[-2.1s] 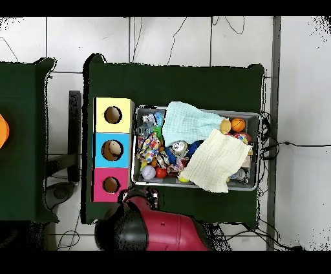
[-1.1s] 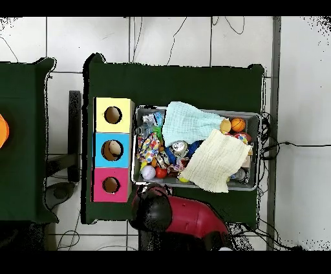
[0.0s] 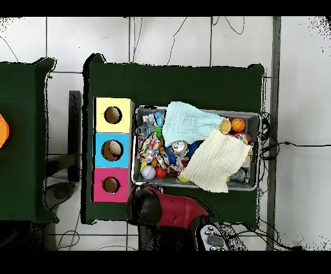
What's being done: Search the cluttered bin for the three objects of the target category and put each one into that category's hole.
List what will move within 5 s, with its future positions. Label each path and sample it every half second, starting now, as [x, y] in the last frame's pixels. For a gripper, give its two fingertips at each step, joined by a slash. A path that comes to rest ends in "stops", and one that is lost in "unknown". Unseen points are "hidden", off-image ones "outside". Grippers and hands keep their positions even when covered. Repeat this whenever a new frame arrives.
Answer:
gripper: [145, 187]/[155, 186] [139, 182]/[149, 181] [143, 173]/[154, 173] [145, 169]/[155, 169] [145, 167]/[155, 167] [146, 162]/[157, 161] [148, 153]/[158, 153] [150, 146]/[160, 146] [148, 141]/[158, 141] [146, 141]/[156, 141] [143, 140]/[153, 140]

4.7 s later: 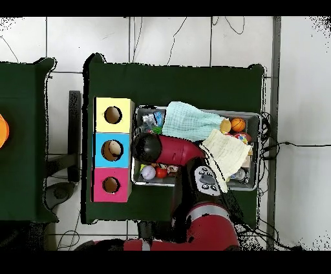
gripper: [145, 141]/[154, 141] [142, 140]/[152, 140] [142, 140]/[152, 140] [141, 139]/[151, 139] [141, 137]/[151, 137] [143, 137]/[153, 137] [146, 139]/[156, 140] [146, 144]/[156, 144] [145, 149]/[155, 150] [144, 148]/[153, 149] [142, 147]/[152, 147]

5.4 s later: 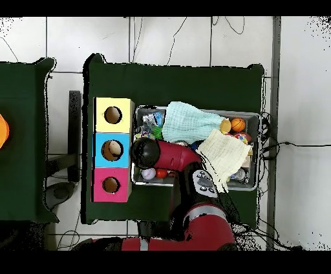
colorful polka-dot wrapper: [147, 147] [147, 147] [147, 147] [147, 147] [147, 147] [147, 147] [146, 147] [142, 144] [140, 141] [133, 143] [121, 146]
gripper: [142, 147]/[152, 147] [142, 146]/[152, 147] [142, 146]/[152, 147] [142, 146]/[152, 147] [147, 147]/[147, 147] [147, 147]/[147, 147] [146, 147]/[146, 147] [140, 149]/[140, 149] [140, 150]/[140, 150] [136, 151]/[136, 151] [119, 156]/[119, 156]

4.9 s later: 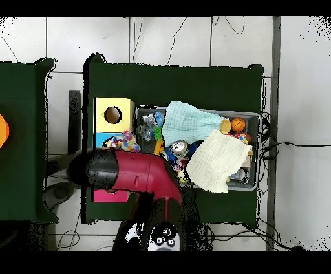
colorful polka-dot wrapper: [122, 145] [116, 147] [118, 145] [115, 141] [109, 134] [107, 123] [110, 119] [113, 118] [112, 115] stops
gripper: [122, 156]/[122, 156] [116, 156]/[116, 156] [119, 155]/[119, 155] [119, 147]/[119, 147] [109, 138]/[109, 138] [107, 129]/[107, 129] [113, 124]/[113, 124] [117, 122]/[117, 122] [116, 118]/[116, 118] stops

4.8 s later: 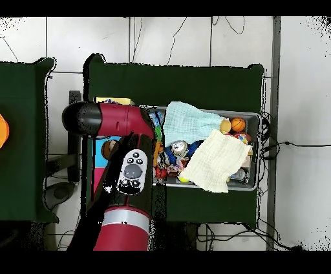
gripper: [115, 117]/[115, 117] [117, 114]/[117, 114] [118, 113]/[118, 113] [118, 113]/[118, 113] [118, 112]/[118, 112] [117, 113]/[117, 113] [118, 113]/[118, 113] [118, 113]/[118, 113] [117, 113]/[117, 113] [116, 113]/[119, 113] [113, 112]/[121, 114]

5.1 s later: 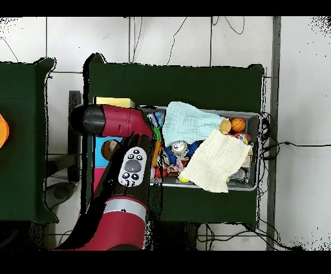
gripper: [113, 112]/[121, 114] [113, 112]/[121, 114] [112, 114]/[120, 115] [111, 116]/[119, 118] [113, 115]/[121, 117] [115, 112]/[123, 114] [115, 112]/[123, 114] [115, 112]/[123, 114] [119, 114]/[119, 114] stops

